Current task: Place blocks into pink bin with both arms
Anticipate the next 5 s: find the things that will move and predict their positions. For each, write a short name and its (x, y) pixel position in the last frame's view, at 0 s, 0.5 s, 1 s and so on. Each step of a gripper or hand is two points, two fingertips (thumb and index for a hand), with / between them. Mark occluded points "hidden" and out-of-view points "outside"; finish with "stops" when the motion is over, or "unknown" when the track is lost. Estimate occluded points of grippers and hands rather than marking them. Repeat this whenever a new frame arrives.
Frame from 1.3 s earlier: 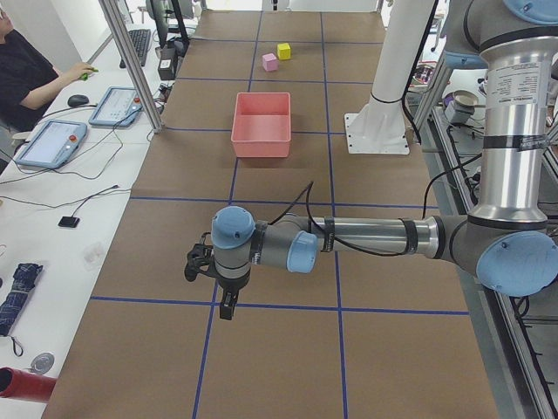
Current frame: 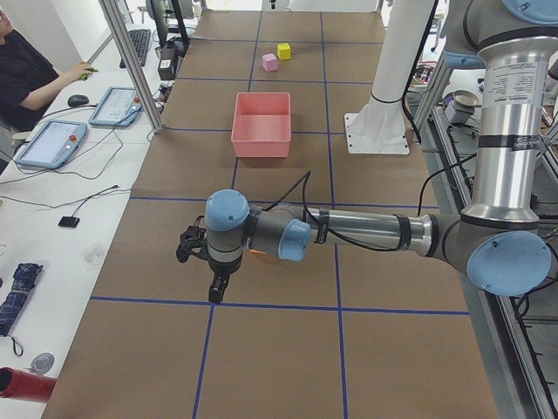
orange block: (259, 241) (259, 241) (259, 241) (259, 241) (259, 241) (259, 241) (254, 225) (249, 207) (243, 149) (252, 123) (264, 106)
hand on the left: (89, 66)/(97, 70) (89, 66)/(97, 70) (89, 66)/(97, 70) (89, 66)/(97, 70) (89, 66)/(96, 70) (89, 66)/(96, 70) (86, 65)/(93, 68) (74, 64)/(81, 68) (61, 74)/(69, 80) stops
hand on the right: outside outside outside outside outside outside outside (58, 86)/(54, 93) (47, 91)/(48, 100) stops
robot's left gripper: (219, 274)/(231, 247) (227, 241)/(235, 215) (242, 237)/(245, 213) (252, 243)/(255, 221) (255, 249)/(258, 228) (260, 251)/(263, 230) (262, 234)/(262, 219) (253, 203)/(251, 187) (247, 156)/(243, 141) (263, 120)/(257, 108) (271, 111)/(265, 100)
robot's right gripper: (274, 9)/(272, 2) (274, 9)/(272, 2) (273, 9)/(272, 2) (273, 9)/(271, 2) (273, 9)/(271, 2) (272, 8)/(270, 1) (271, 7)/(268, 0) (269, 18)/(266, 12) (266, 38)/(263, 32) (265, 53)/(261, 46) (268, 60)/(264, 52)

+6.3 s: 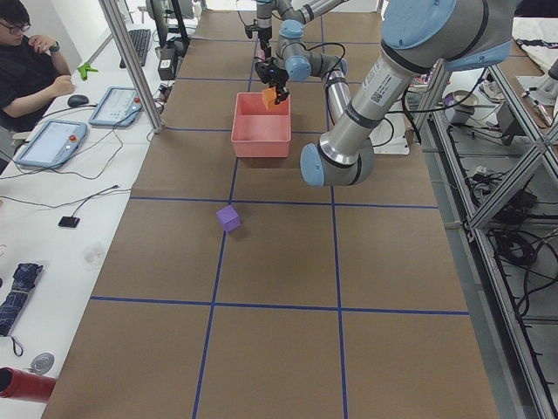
orange block: (270, 99) (268, 105) (266, 111) stops
pink block: hidden hidden hidden (240, 44) hidden hidden hidden (257, 134) stops
hand on the right: (31, 39)/(30, 44) (28, 39)/(27, 39) (25, 39)/(23, 34) (24, 38)/(22, 31) stops
robot's left gripper: (276, 105)/(270, 95) (277, 103)/(269, 89) (262, 99)/(257, 83) (237, 122)/(237, 106) (221, 150)/(224, 133) (220, 180)/(221, 161) (218, 200)/(213, 181) (227, 212)/(220, 194) (235, 219)/(228, 202) (235, 227)/(229, 210) (232, 230)/(227, 217)
robot's right gripper: (268, 64)/(266, 59) (256, 50)/(254, 47) (243, 44)/(241, 41) (244, 63)/(246, 60) (258, 97)/(259, 92) (262, 118)/(263, 112) (263, 120)/(264, 113) (264, 117)/(266, 109) (263, 114)/(265, 106) (262, 109)/(264, 102) (261, 94)/(263, 87)

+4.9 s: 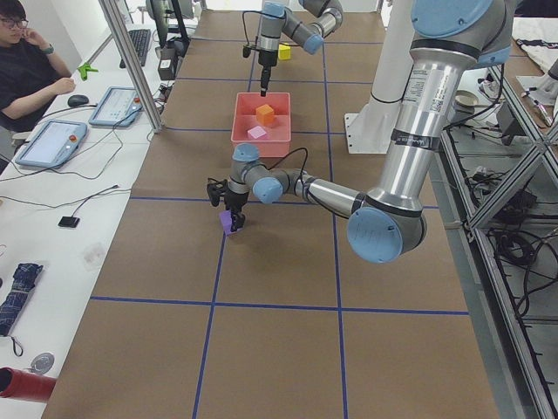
purple block: (229, 222) (223, 208) (225, 177) (228, 144) (230, 122) (231, 122) (232, 122) (233, 121) (244, 111) (255, 116) (266, 123)
yellow block: (283, 51) (283, 51) (283, 51) (283, 51) (283, 51) (283, 51) (283, 51) (283, 51) (283, 51) (274, 47) (263, 41)
robot's left gripper: (233, 231)/(228, 216) (227, 217)/(222, 206) (222, 180)/(217, 169) (228, 137)/(221, 128) (235, 130)/(228, 121) (235, 130)/(228, 121) (235, 130)/(229, 121) (238, 129)/(232, 120) (252, 115)/(245, 106) (266, 111)/(260, 103) (275, 104)/(267, 89)
robot's right gripper: (263, 97)/(265, 91) (250, 67)/(253, 62) (256, 48)/(256, 40) (271, 40)/(267, 31) (277, 44)/(273, 35) (279, 48)/(275, 40) (284, 53)/(280, 45) (287, 55)/(283, 47) (286, 54)/(283, 49) (280, 44)/(277, 40) (269, 36)/(266, 33)

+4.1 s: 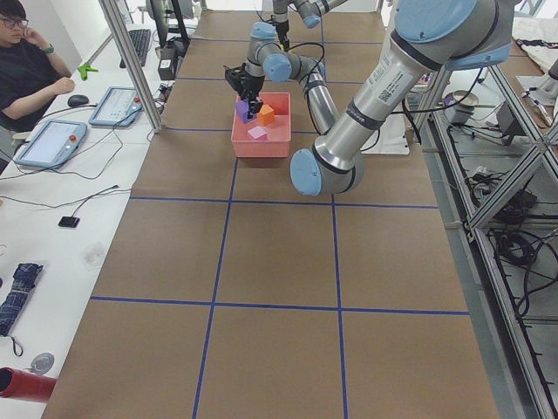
purple block: (246, 110) (257, 117) (268, 124) (276, 130) (276, 130) hidden hidden hidden hidden (278, 131) (278, 131)
yellow block: (283, 51) (272, 46) (261, 40) (252, 36) hidden hidden hidden hidden hidden (271, 114) (271, 114)
hand on the right: (24, 38)/(22, 30) (24, 38)/(22, 30) (24, 38)/(22, 30) (23, 38)/(21, 30) (21, 38)/(19, 30) (17, 39)/(16, 29) (12, 41)/(12, 28) stops
robot's left gripper: (253, 113)/(247, 104) (268, 110)/(262, 101) (274, 103)/(267, 89) (249, 110)/(247, 96) (218, 146)/(224, 130) (213, 170)/(222, 153) (216, 186)/(224, 168) (212, 211)/(224, 193) (211, 229)/(223, 209) (216, 267)/(228, 242) (232, 290)/(241, 263)
robot's right gripper: (286, 53)/(282, 48) (278, 42)/(276, 38) (267, 35)/(264, 32) (255, 41)/(255, 40) (263, 77)/(264, 73) (270, 98)/(271, 93) (268, 96)/(270, 89) (256, 66)/(259, 61) (256, 31)/(256, 25) (265, 9)/(263, 2) (274, 9)/(274, 1)

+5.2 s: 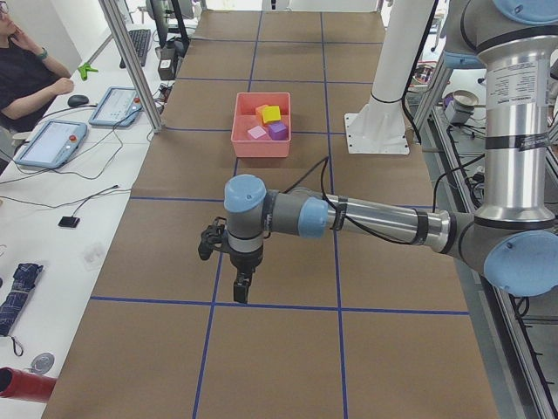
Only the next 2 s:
robot's left gripper: (248, 304)/(255, 276) (264, 303)/(269, 273) (250, 293)/(256, 263) stops

